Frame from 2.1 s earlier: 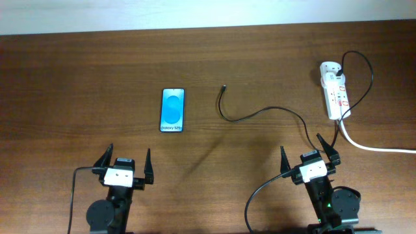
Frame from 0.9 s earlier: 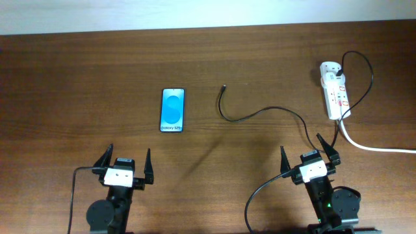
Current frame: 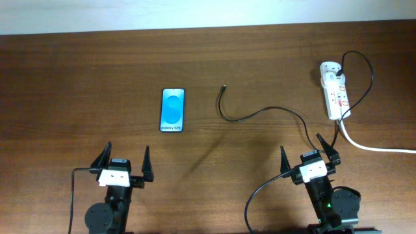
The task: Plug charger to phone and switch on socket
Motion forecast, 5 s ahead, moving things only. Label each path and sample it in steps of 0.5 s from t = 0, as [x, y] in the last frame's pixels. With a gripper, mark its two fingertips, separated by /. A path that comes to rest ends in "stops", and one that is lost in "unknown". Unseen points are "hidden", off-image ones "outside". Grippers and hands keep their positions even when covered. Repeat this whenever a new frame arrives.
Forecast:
blue-screen smartphone: [172, 110] [172, 110] [172, 110] [172, 110] [172, 110] [172, 110] [172, 110] [173, 108] [173, 106] [181, 85] [192, 75]
robot's left gripper: [110, 145]/[146, 147] [105, 138]/[143, 141] [126, 85]/[159, 92] [168, 85]/[196, 94] [157, 101]/[186, 101] [157, 108]/[184, 109] [158, 114]/[185, 112] [161, 114]/[188, 112] [163, 113]/[184, 112] [168, 78]/[190, 75] [180, 80]/[197, 67]

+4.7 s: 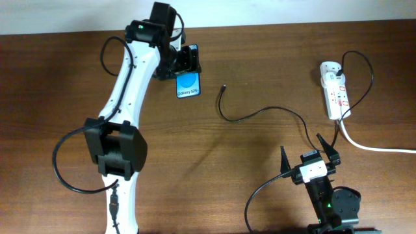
blue-screen smartphone: [187, 72] [196, 78] [204, 74] [200, 75] [190, 81] [189, 85] [201, 90] [212, 95] [223, 98] [256, 91] [292, 84]
robot's left gripper: [177, 76]/[198, 71] [185, 89]/[199, 69] [204, 80]/[209, 52] [197, 87]/[205, 62] [184, 91]/[196, 69] [185, 99]/[198, 78] [201, 104]/[214, 84] [211, 108]/[225, 88] [209, 111]/[227, 85] [185, 86]/[203, 62] [195, 74]/[205, 60]
robot's right gripper: [283, 147]/[317, 135] [283, 147]/[317, 135] [281, 148]/[314, 136] [271, 148]/[297, 136] [257, 102]/[275, 90] [232, 96]/[245, 101] [216, 94]/[227, 100] [218, 97]/[223, 100] [221, 98]/[221, 98] [260, 90]/[260, 90] [301, 98]/[301, 98]

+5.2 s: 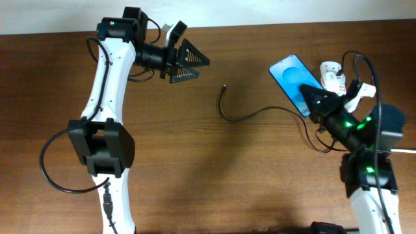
blue-screen smartphone: [297, 84] [243, 62] [238, 48] [235, 51] [235, 51] [233, 51] [197, 60] [177, 67] stops
robot's left gripper: [199, 74]/[209, 62] [212, 56]/[219, 43] [223, 46]/[229, 34] [232, 42]/[236, 35] [233, 41]/[237, 36] [235, 39]/[235, 38] [208, 43]/[208, 42] [174, 59]/[174, 59] [177, 57]/[177, 56] stops
robot's right gripper: [301, 87]/[301, 87] [247, 64]/[247, 64] [239, 53]/[239, 53] [236, 54]/[235, 55] [235, 54]/[235, 55] [234, 51]/[231, 58] [229, 60]/[234, 82] [230, 106]/[246, 113] [231, 62]/[241, 66] [219, 87]/[227, 90] [219, 89]/[225, 91]

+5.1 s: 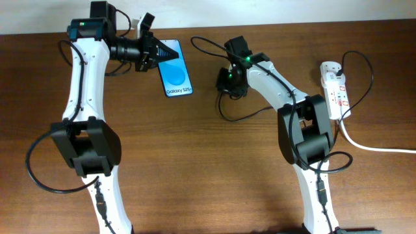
blue-screen smartphone: [174, 68] [174, 69] [179, 69] [203, 63] [204, 60] [204, 60] [207, 61] stops
black charger cable: [302, 120] [302, 120] [314, 112] [314, 120] [297, 124] [295, 122] stops
robot's left gripper: [177, 56]/[177, 56] [177, 57]/[177, 56] [183, 57]/[183, 56] [210, 48]/[210, 48] [211, 45]/[211, 45] [211, 45]/[211, 45] [214, 46]/[214, 46] stops
robot's right gripper: [219, 89]/[225, 91] [220, 91]/[220, 91] [257, 77]/[257, 77] [261, 107]/[261, 107] [215, 113]/[215, 113] [213, 104]/[213, 104] stops

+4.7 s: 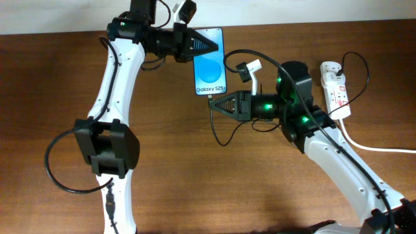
blue-screen smartphone: [209, 61] [207, 60] [207, 60] [209, 60] [211, 60] [209, 58] [208, 57] [203, 71] [201, 86] [209, 98] [207, 101]
black charger cable: [294, 122] [294, 121] [294, 121] [294, 121] [295, 121] [294, 120] [294, 120] [293, 125] [293, 130] stops
robot's left gripper: [217, 47]/[217, 47] [214, 46]/[214, 46] [214, 46]/[214, 46] [217, 46]/[217, 46] [218, 46]/[218, 46] [217, 45]/[217, 45] [216, 44]/[216, 44] [212, 46]/[212, 46] [211, 80]/[212, 80] [214, 91]/[214, 91] [211, 93]/[218, 88]
robot's right gripper: [212, 104]/[212, 104] [213, 102]/[213, 102] [213, 102]/[213, 102] [213, 102]/[213, 102] [215, 102]/[215, 102] [215, 98]/[215, 98] [212, 96]/[213, 96] [215, 88]/[219, 90] [215, 104]/[223, 106] [215, 108]/[226, 111] [215, 109]/[226, 112]

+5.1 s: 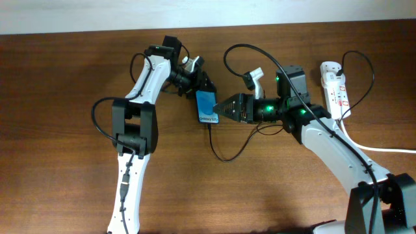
robot's left gripper: [209, 95]/[217, 90] [182, 95]/[197, 92] [156, 45]/[179, 43] [145, 45]/[179, 42] stops
robot's right gripper: [215, 109]/[227, 112] [215, 109]/[227, 113] [241, 132]/[268, 133] [361, 67]/[401, 84] [408, 70]/outside [372, 80]/[390, 100] [352, 85]/[371, 104] [343, 88]/[365, 105] stops

